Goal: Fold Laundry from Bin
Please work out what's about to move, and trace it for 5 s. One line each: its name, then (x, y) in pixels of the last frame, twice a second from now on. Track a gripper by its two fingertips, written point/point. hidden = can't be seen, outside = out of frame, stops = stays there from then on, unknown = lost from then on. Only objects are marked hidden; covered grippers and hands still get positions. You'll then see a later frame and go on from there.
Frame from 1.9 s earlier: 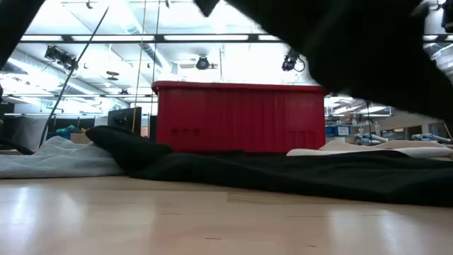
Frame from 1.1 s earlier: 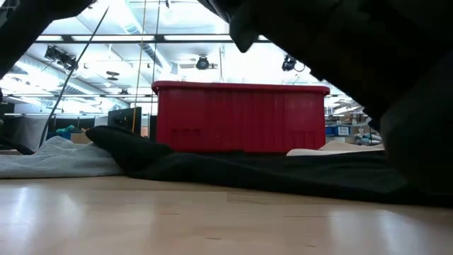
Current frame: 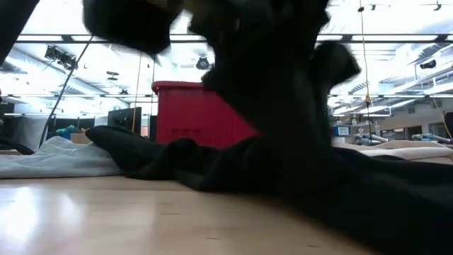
black garment: (311, 181) (313, 181) (314, 181) (315, 181) (315, 181) (315, 181) (315, 181) (315, 181) (315, 181) (313, 181) (324, 157)
robot's left gripper: (318, 182)/(310, 184) outside outside outside outside outside outside outside outside outside (423, 55)/(422, 55)
robot's right gripper: outside outside (437, 186)/(437, 185) (436, 184)/(437, 184) outside outside outside outside outside outside outside

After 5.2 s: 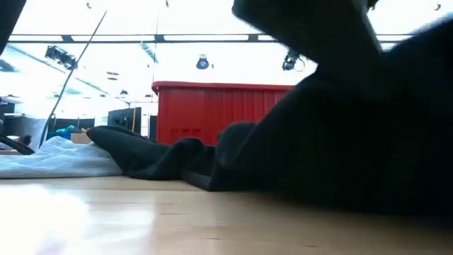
black garment: (333, 142) (327, 128) (316, 136) (312, 131) (314, 113) (314, 91) (299, 77) (277, 80) (271, 97) (273, 124) (276, 151)
robot's left gripper: (381, 90)/(381, 90) (331, 23)/(331, 23) (264, 93)/(264, 93) (267, 82)/(267, 82) (270, 23)/(270, 23) outside outside outside outside outside (202, 9)/(202, 9)
robot's right gripper: outside outside outside outside/(437, 128) outside/(446, 162) outside outside outside outside outside (333, 53)/(332, 53)

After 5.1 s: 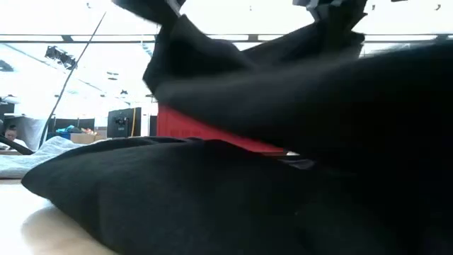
black garment: (276, 156) (270, 171) (269, 174) (269, 174) (270, 174) (276, 170) (279, 171) (281, 173) (263, 169) (208, 165) (191, 160)
robot's left gripper: (190, 31)/(190, 31) (183, 98)/(180, 99) (158, 102)/(143, 112) (203, 44)/(192, 35) (205, 119)/(209, 131) (183, 62)/(178, 69) (118, 109)/(78, 100) (127, 189)/(95, 194) (59, 131)/(58, 131) outside outside
robot's right gripper: (322, 61)/(321, 61) (315, 95)/(307, 95) (339, 67)/(329, 71) (301, 43)/(300, 53) (340, 146)/(338, 148) (333, 95)/(335, 107) (331, 46)/(327, 63) (333, 86)/(331, 96) (373, 191)/(364, 186) (375, 187)/(370, 180) (362, 159)/(349, 153)

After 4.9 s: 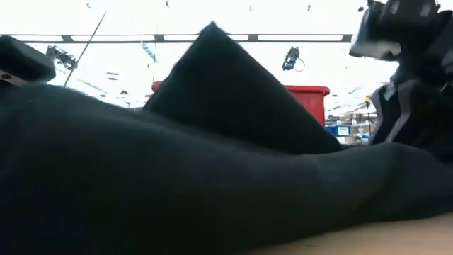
black garment: (191, 159) (191, 161) (191, 161) (191, 161) (208, 161) (272, 169) (329, 174) (329, 174) (330, 173) (336, 171) (340, 170)
robot's left gripper: outside outside (64, 5)/outside (143, 48)/(91, 57) (240, 72)/(215, 108) (266, 85)/(254, 105) (250, 9)/(238, 15) (219, 116)/(213, 127) (200, 126)/(193, 142) (219, 148)/(207, 163) (275, 37)/(261, 33)
robot's right gripper: (371, 178)/(362, 171) (418, 111)/(376, 119) (393, 89)/(368, 98) (391, 82)/(373, 94) (432, 99)/(401, 112) outside/(437, 162) (423, 122)/(422, 109) (378, 82)/(374, 92) (401, 96)/(395, 86) (442, 157)/(439, 139) outside

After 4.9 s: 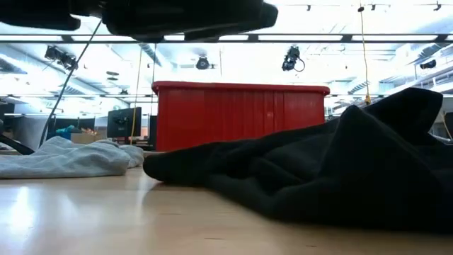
black garment: (340, 170) (340, 170) (342, 174) (343, 176) (339, 179) (302, 183) (219, 191) (219, 192) (216, 193) (196, 188) (177, 183)
robot's left gripper: (274, 17)/(259, 10) (295, 118)/(283, 128) (331, 179)/(331, 197) (319, 200)/(316, 220) (315, 207)/(311, 229) (236, 240)/outside (138, 115)/(90, 112) (116, 82)/(54, 87) (80, 214)/(29, 231) (91, 112)/(66, 119) (104, 67)/(81, 72)
robot's right gripper: outside (412, 108)/(415, 99) (451, 169)/(447, 150) outside outside outside outside (369, 84)/(369, 82) (281, 108)/(281, 106) (216, 118)/(217, 117) (225, 11)/(225, 14)

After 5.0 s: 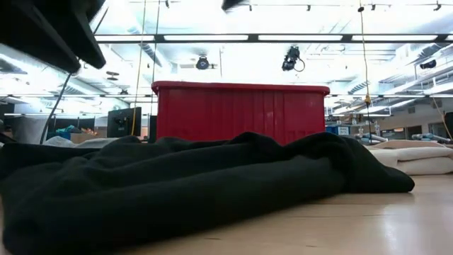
black garment: (177, 183) (180, 183) (248, 164) (241, 166) (237, 167) (230, 156) (212, 129) (182, 135) (163, 156) (183, 156) (207, 162)
robot's left gripper: (104, 67)/(81, 72) (80, 171)/(47, 182) (171, 125)/(168, 138) (164, 93)/(155, 107) (126, 117)/(114, 121) (159, 148)/(157, 152) (169, 87)/(168, 86) (20, 27)/(15, 25) outside (107, 45)/(89, 35) (58, 189)/(30, 193)
robot's right gripper: (225, 11)/(225, 14) (278, 140)/(278, 140) (332, 170)/(330, 171) (338, 69)/(335, 72) (323, 116)/(322, 117) (310, 105)/(309, 106) (314, 98)/(313, 99) (313, 97)/(313, 97) (316, 140)/(316, 139) (350, 176)/(350, 176) (368, 193)/(368, 193)

